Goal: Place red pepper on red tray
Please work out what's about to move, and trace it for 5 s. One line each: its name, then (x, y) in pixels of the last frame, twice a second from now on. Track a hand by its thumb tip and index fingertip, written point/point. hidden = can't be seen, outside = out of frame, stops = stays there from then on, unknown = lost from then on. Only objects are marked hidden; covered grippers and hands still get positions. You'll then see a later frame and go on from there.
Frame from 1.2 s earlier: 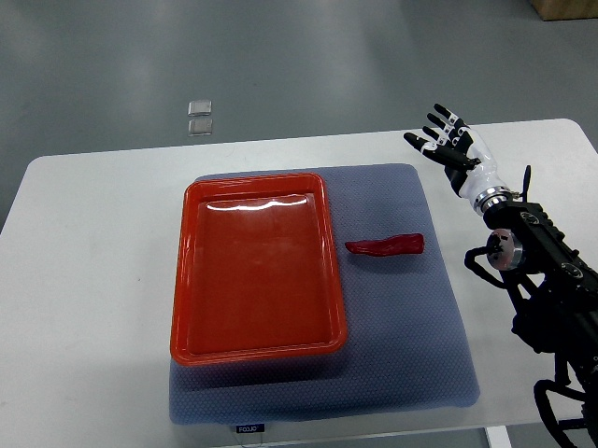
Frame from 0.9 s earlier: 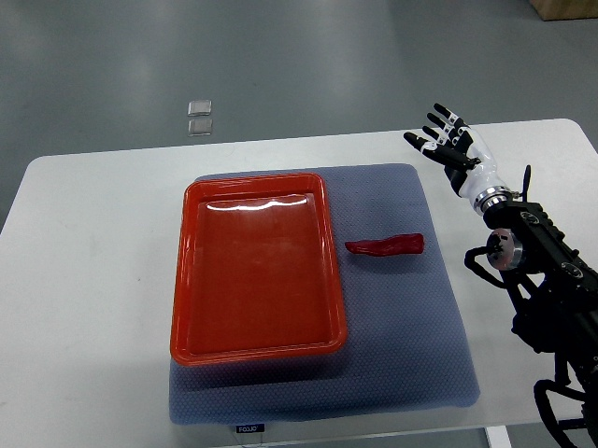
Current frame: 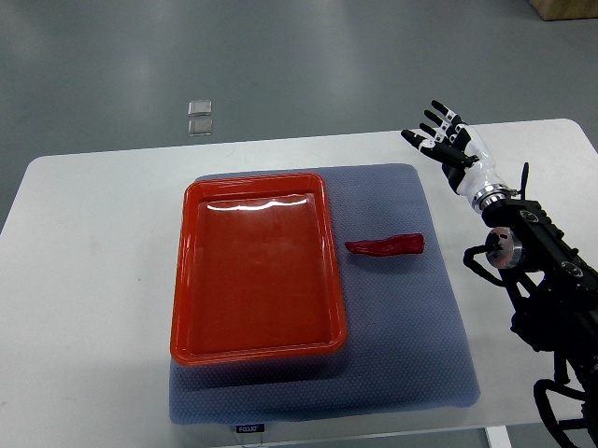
red pepper: (386, 245) (386, 245) (386, 245) (386, 245) (386, 245) (386, 245) (386, 245) (386, 245) (387, 244) (350, 238) (289, 230)
white and black robot hand: (404, 133)/(434, 103) (404, 128)/(434, 98) (402, 123)/(433, 91) (381, 129)/(409, 87) (385, 176)/(383, 123) (393, 228)/(363, 170) (392, 260)/(355, 224) (392, 259)/(361, 231) (392, 258)/(366, 238) (355, 251)/(332, 236) (294, 241)/(272, 227)

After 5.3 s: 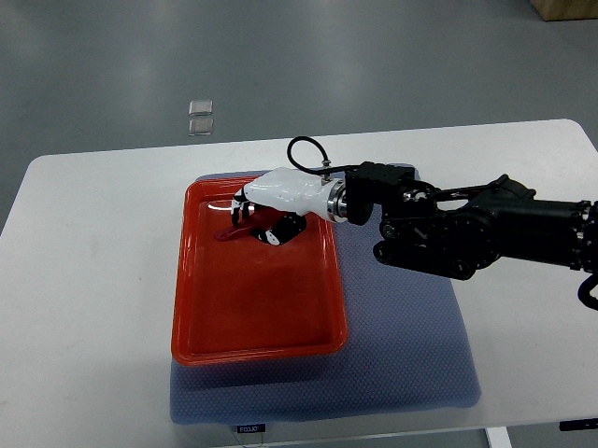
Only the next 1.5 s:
red pepper: (250, 224) (249, 246) (258, 255) (258, 253)
white and black robot hand: (256, 234)/(235, 222) (253, 244)/(225, 222) (297, 195)/(274, 152) (343, 137)/(339, 87)

